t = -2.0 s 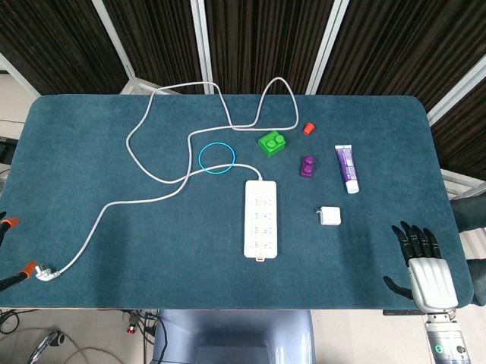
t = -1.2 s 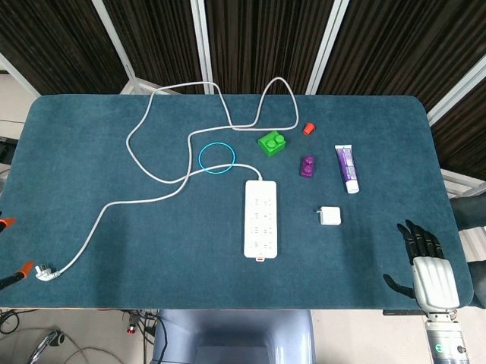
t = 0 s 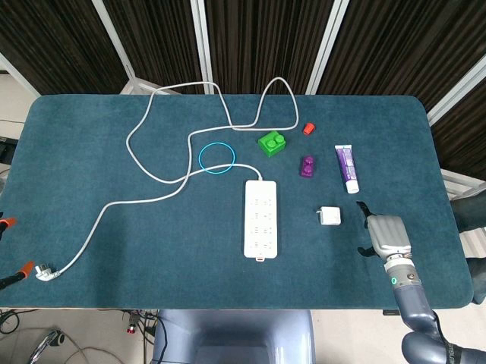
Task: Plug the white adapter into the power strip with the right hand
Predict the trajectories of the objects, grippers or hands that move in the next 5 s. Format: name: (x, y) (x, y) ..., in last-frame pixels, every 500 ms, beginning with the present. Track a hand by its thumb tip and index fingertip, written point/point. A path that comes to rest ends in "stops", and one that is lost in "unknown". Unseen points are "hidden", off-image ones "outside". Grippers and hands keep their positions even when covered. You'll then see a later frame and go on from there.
white adapter: (330, 216) (330, 216) (330, 216) (330, 216) (330, 217) (330, 218) (331, 222) (332, 225) stops
right hand: (358, 249)/(357, 202) (350, 253)/(345, 206) (345, 258)/(337, 213) (340, 260)/(332, 216) (339, 262)/(330, 218) (339, 266)/(330, 222) (342, 273)/(333, 231) (345, 275)/(337, 236) (352, 269)/(346, 230) (359, 258)/(355, 218) (354, 255)/(350, 216)

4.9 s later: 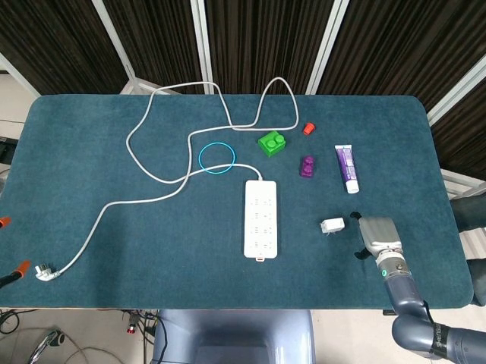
white adapter: (333, 225) (333, 225) (331, 225) (329, 226) (323, 226) (320, 226) stops
right hand: (355, 254)/(351, 215) (353, 258)/(349, 219) (349, 260)/(344, 221) (345, 261)/(339, 222) (341, 262)/(334, 224) (340, 259)/(333, 222) (343, 248)/(337, 207) (330, 241)/(323, 201) (320, 237)/(315, 205) (317, 237)/(314, 212) (319, 234)/(317, 215)

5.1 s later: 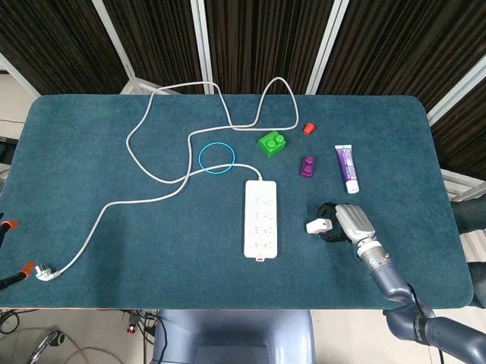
white adapter: (319, 226) (319, 226) (318, 226) (314, 221) (307, 209) (290, 204) (274, 207) stops
right hand: (320, 234)/(317, 216) (319, 232)/(319, 217) (317, 232)/(318, 218) (313, 228)/(313, 213) (306, 216)/(305, 200) (289, 211)/(289, 195) (272, 214)/(271, 199) stops

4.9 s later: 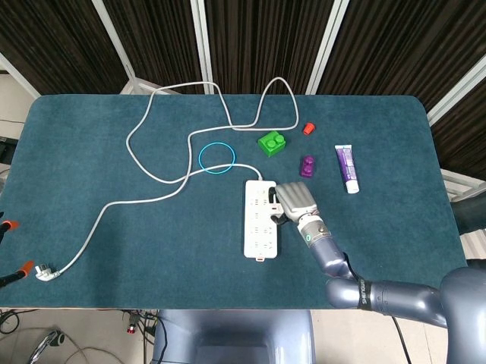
right hand: (271, 217)/(271, 202) (273, 218)/(272, 203) (272, 219)/(272, 204) (270, 220)/(270, 205) (269, 219)/(268, 204) (269, 220)/(268, 204) (269, 220)/(268, 205) (272, 224)/(268, 204) (276, 230)/(267, 196) (284, 236)/(272, 193) (291, 243)/(278, 202)

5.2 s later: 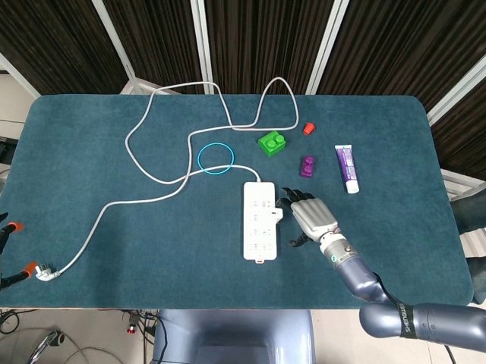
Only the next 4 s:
right hand: (289, 243)/(276, 204) (288, 247)/(273, 212) (284, 247)/(272, 213) (284, 247)/(273, 213) (281, 248)/(269, 214) (278, 247)/(267, 213) (279, 247)/(268, 213) (279, 247)/(269, 213) (283, 235)/(276, 190)

